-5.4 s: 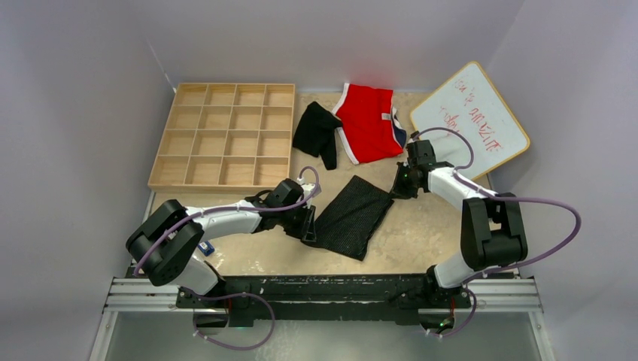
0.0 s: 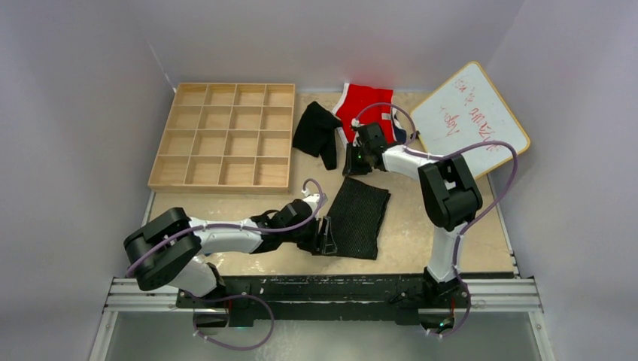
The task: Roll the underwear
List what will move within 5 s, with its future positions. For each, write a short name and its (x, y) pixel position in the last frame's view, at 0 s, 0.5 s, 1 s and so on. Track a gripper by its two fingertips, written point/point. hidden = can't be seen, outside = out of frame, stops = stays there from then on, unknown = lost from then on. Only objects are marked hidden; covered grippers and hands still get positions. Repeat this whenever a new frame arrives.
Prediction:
robot's left gripper: (323, 246)/(336, 250) (317, 245)/(334, 249) (309, 241)/(329, 246) (303, 237)/(325, 243) (301, 228)/(323, 234) (312, 235)/(330, 241) (308, 242)/(328, 246) (329, 218)/(349, 226) (341, 188)/(362, 194) (360, 215)/(378, 226) (362, 221)/(379, 231)
robot's right gripper: (344, 174)/(348, 173) (344, 163)/(351, 163) (341, 182)/(347, 182) (336, 177)/(344, 176) (374, 191)/(394, 194) (368, 196)/(384, 201) (363, 183)/(379, 186) (373, 181)/(387, 184) (382, 201)/(396, 206) (370, 177)/(382, 182) (369, 183)/(377, 186)

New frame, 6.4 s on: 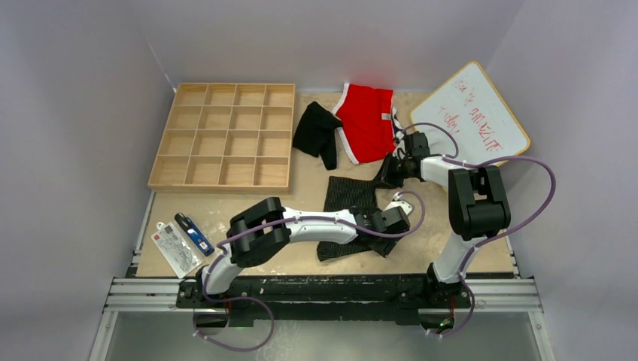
black pinstriped underwear: (352, 218) (352, 218) (353, 219) (352, 219) (349, 217) (342, 214) (326, 216) (317, 217) stops
robot's left gripper: (373, 239)/(387, 249) (375, 236)/(388, 247) (381, 241)/(386, 246) (377, 243)/(378, 244) (368, 236)/(370, 237) (351, 236)/(353, 236) (333, 235)/(334, 235) (319, 240)/(320, 240) (311, 245)/(321, 243) (282, 229)/(301, 225) (273, 216)/(288, 209)
robot's right gripper: (372, 184)/(373, 185) (372, 184)/(374, 184) (372, 184)/(373, 184) (372, 185)/(373, 185) (376, 180)/(377, 180) (364, 172)/(365, 172) (341, 168)/(343, 168) (324, 172)/(325, 172) (313, 172)/(314, 172) (304, 175)/(305, 174) (301, 180)/(302, 180)

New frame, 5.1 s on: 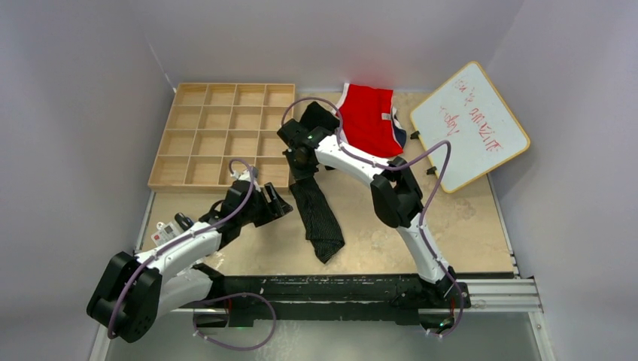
robot's left gripper: (276, 214)/(291, 207) (276, 212)/(291, 206) (285, 214)/(298, 210) (298, 234)/(310, 231) (304, 236)/(316, 234) (310, 231)/(319, 229) (313, 234)/(317, 234) (318, 230)/(319, 230) (323, 227)/(324, 226) (327, 241)/(328, 241) (317, 252)/(324, 248)
robot's right gripper: (299, 182)/(301, 181) (295, 186)/(303, 184) (302, 174)/(313, 172) (318, 193)/(328, 191) (321, 198)/(331, 196) (326, 203)/(335, 202) (326, 207)/(335, 205) (324, 204)/(334, 203) (324, 204)/(334, 202) (325, 204)/(335, 202) (321, 196)/(330, 195)

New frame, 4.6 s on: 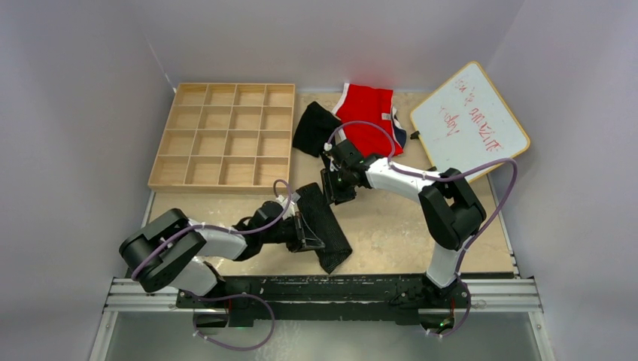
black pinstriped underwear: (324, 227) (323, 228) (323, 228) (322, 228) (321, 228) (322, 230) (323, 230) (331, 222) (338, 213) (341, 208) (343, 202)
robot's left gripper: (324, 245)/(325, 245) (312, 252)/(322, 247) (278, 225)/(294, 217) (280, 217)/(289, 211) (290, 208)/(293, 206) (285, 202)/(288, 200) (262, 204)/(278, 197) (259, 202)/(278, 193) (283, 192)/(301, 191) (315, 173)/(332, 182) (317, 190)/(332, 199)
robot's right gripper: (325, 204)/(335, 202) (319, 190)/(327, 189) (312, 187)/(317, 186) (303, 185)/(307, 184) (297, 192)/(300, 191) (299, 192)/(307, 188) (301, 253)/(309, 247) (314, 261)/(322, 257) (349, 230)/(368, 232) (353, 232)/(375, 242) (355, 202)/(373, 215)

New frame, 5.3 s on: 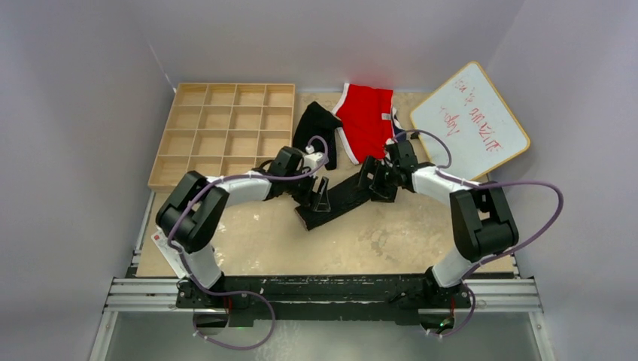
black pinstriped underwear: (341, 199) (339, 211) (339, 211) (339, 211) (339, 211) (340, 211) (340, 212) (343, 208) (345, 214) stops
robot's left gripper: (316, 201)/(331, 209) (315, 223)/(333, 224) (299, 211)/(321, 206) (295, 222)/(316, 216) (291, 221)/(313, 215) (292, 223)/(314, 217) (295, 228)/(315, 223) (306, 236)/(323, 233) (314, 242)/(324, 239) (318, 244)/(328, 241) (320, 245)/(330, 242)
robot's right gripper: (351, 189)/(371, 198) (349, 184)/(369, 190) (350, 197)/(370, 205) (333, 238)/(348, 249) (328, 239)/(340, 249) (326, 239)/(335, 245) (329, 242)/(331, 244) (336, 238)/(338, 239) (344, 247)/(348, 250) stops

